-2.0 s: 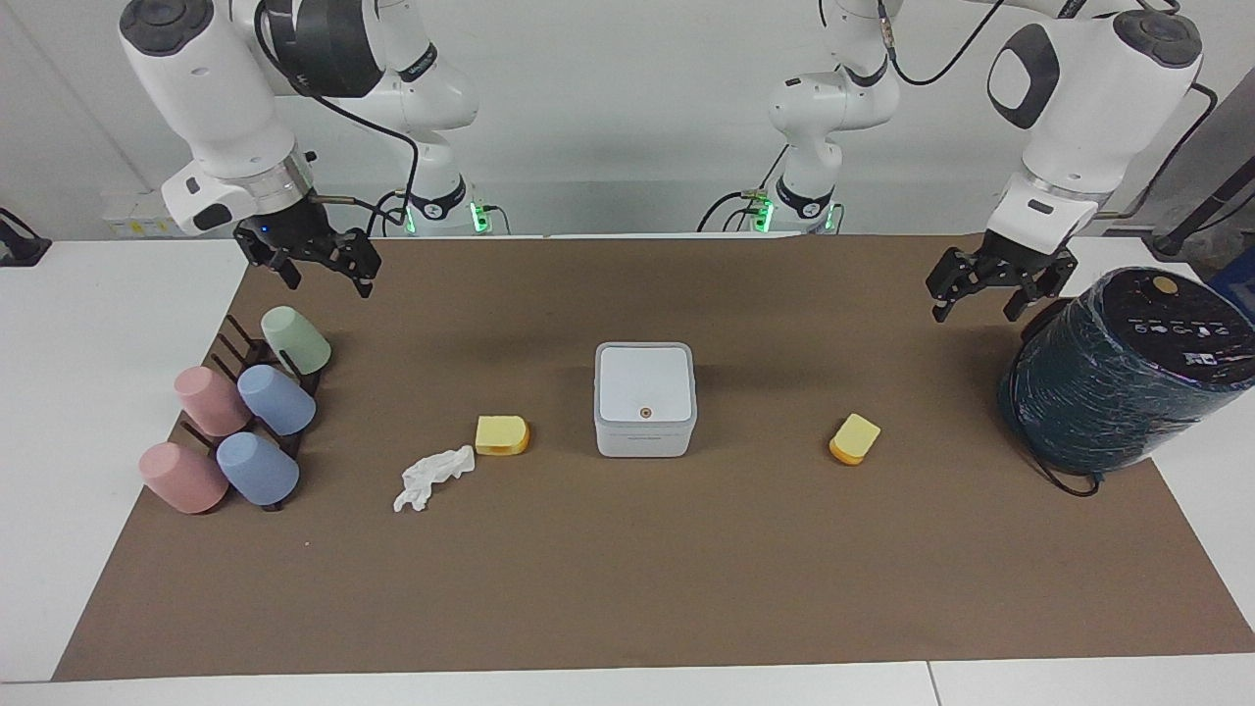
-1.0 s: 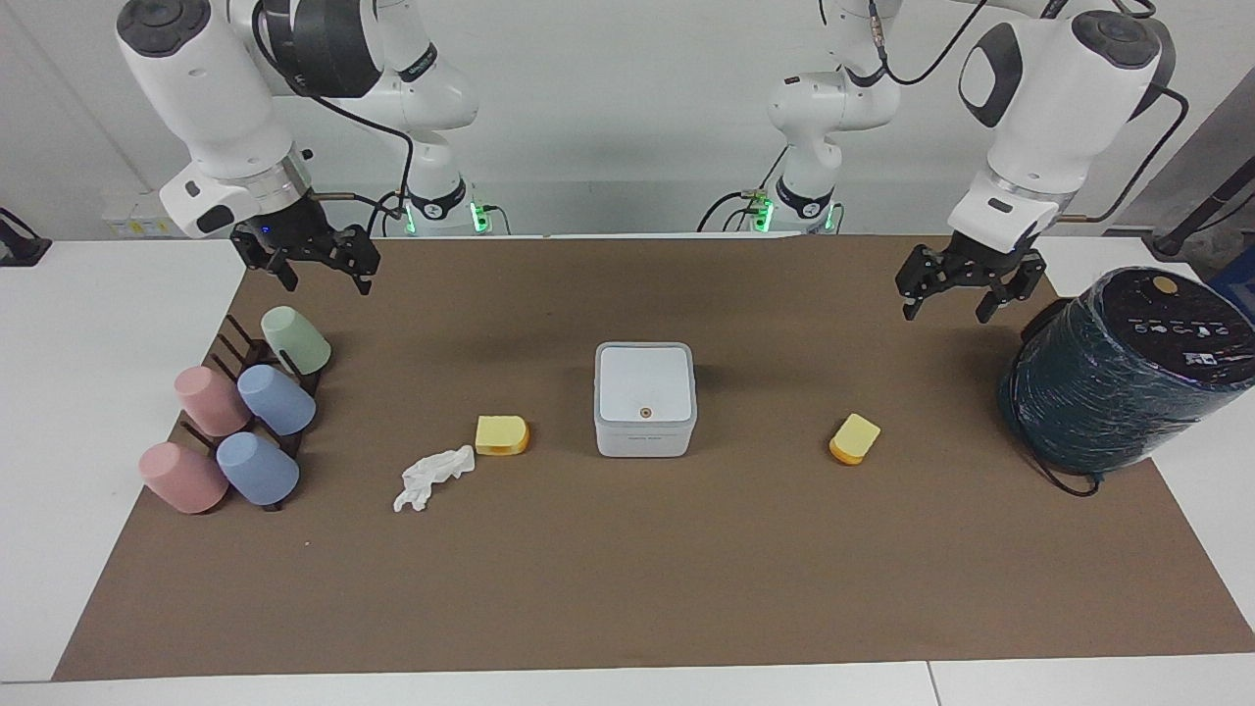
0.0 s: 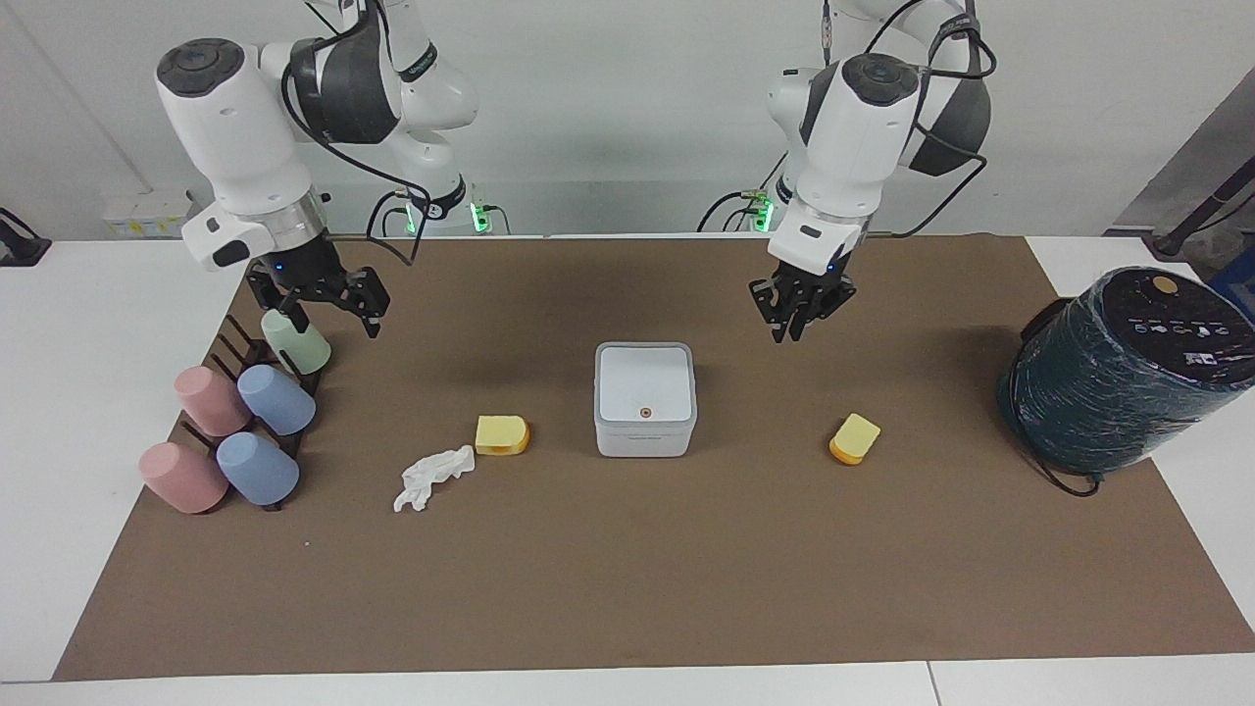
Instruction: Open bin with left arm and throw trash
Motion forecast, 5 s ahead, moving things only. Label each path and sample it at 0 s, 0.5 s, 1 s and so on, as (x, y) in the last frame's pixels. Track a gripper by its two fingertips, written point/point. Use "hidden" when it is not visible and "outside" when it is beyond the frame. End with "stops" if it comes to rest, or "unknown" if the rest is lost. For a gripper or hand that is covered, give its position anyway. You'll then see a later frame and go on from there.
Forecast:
crumpled white tissue: (431, 475) (431, 475) (431, 474) (431, 468) (433, 448) (449, 426) (501, 398) (576, 379) (646, 375) (661, 400) (663, 400)
robot's left gripper: (775, 340)/(793, 338) (716, 367)/(717, 366) (686, 377)/(686, 377) (664, 390)/(665, 390) (652, 402)/(653, 402) (648, 400)/(649, 400) (712, 375)/(712, 375) (799, 370)/(800, 370) (854, 385)/(895, 386) (848, 406)/(907, 411) (842, 430)/(900, 437)
robot's right gripper: (307, 330)/(373, 334) (348, 418)/(409, 423) (399, 476)/(454, 477) (420, 468)/(441, 468) (420, 462)/(420, 462) (423, 444)/(424, 444) (485, 409)/(486, 409) (573, 381)/(574, 381) (634, 381)/(635, 381) (614, 374)/(647, 391) (528, 403)/(577, 423)

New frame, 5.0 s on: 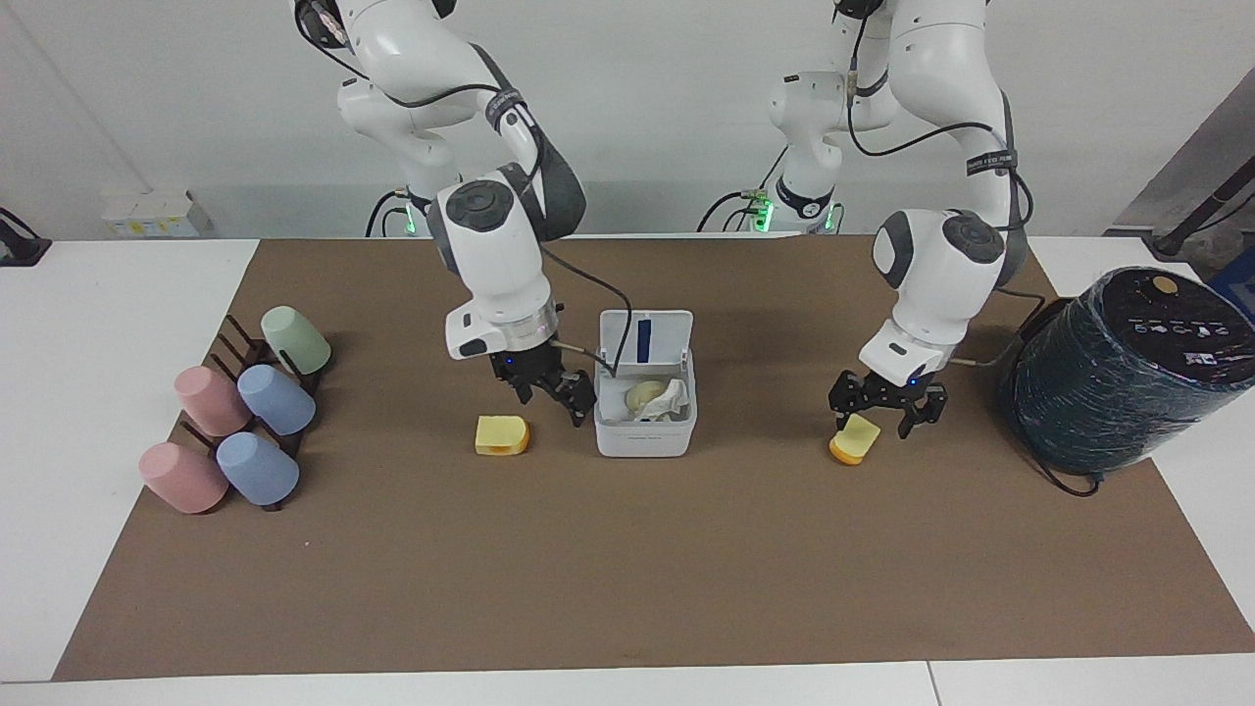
yellow sponge-like piece: (502, 435) (502, 435) (501, 435) (497, 435) (496, 433) (487, 417) (497, 382) (554, 378) (588, 373) (631, 369) (630, 380)
yellow sponge-like piece: (853, 439) (853, 439) (851, 441) (817, 433) (760, 411) (675, 388) (663, 383) (637, 400) (626, 402) stops
robot's left gripper: (842, 430)/(899, 437) (833, 451)/(885, 459) (836, 452)/(862, 456) (847, 454)/(853, 454) (760, 419)/(765, 418) (671, 389)/(675, 388) (641, 390)/(668, 385) (635, 382)/(684, 372) (704, 373)/(756, 359) (878, 380)/(935, 373) (931, 320)/(997, 316)
robot's right gripper: (527, 403)/(576, 423) (474, 434)/(527, 442) (469, 433)/(503, 436) (488, 432)/(489, 432) (487, 432)/(488, 432) (477, 415)/(479, 415) (485, 375)/(487, 375) (544, 373)/(545, 374) (577, 369)/(579, 369) (628, 363)/(632, 363) (613, 355)/(658, 359)

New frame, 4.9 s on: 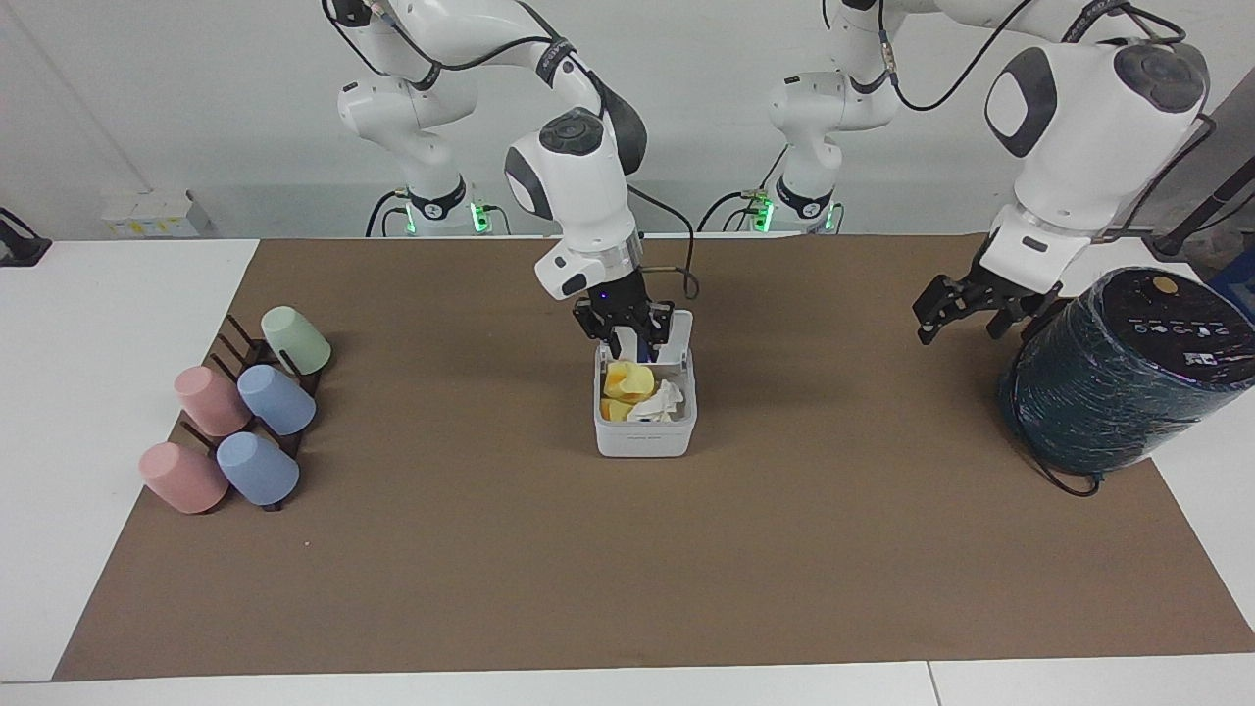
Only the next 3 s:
robot's left gripper: (928, 336)/(993, 331) (925, 317)/(991, 313) stops
robot's right gripper: (619, 357)/(654, 359) (576, 365)/(633, 370) (444, 331)/(507, 336) (355, 285)/(422, 293) (316, 294)/(386, 297) stops

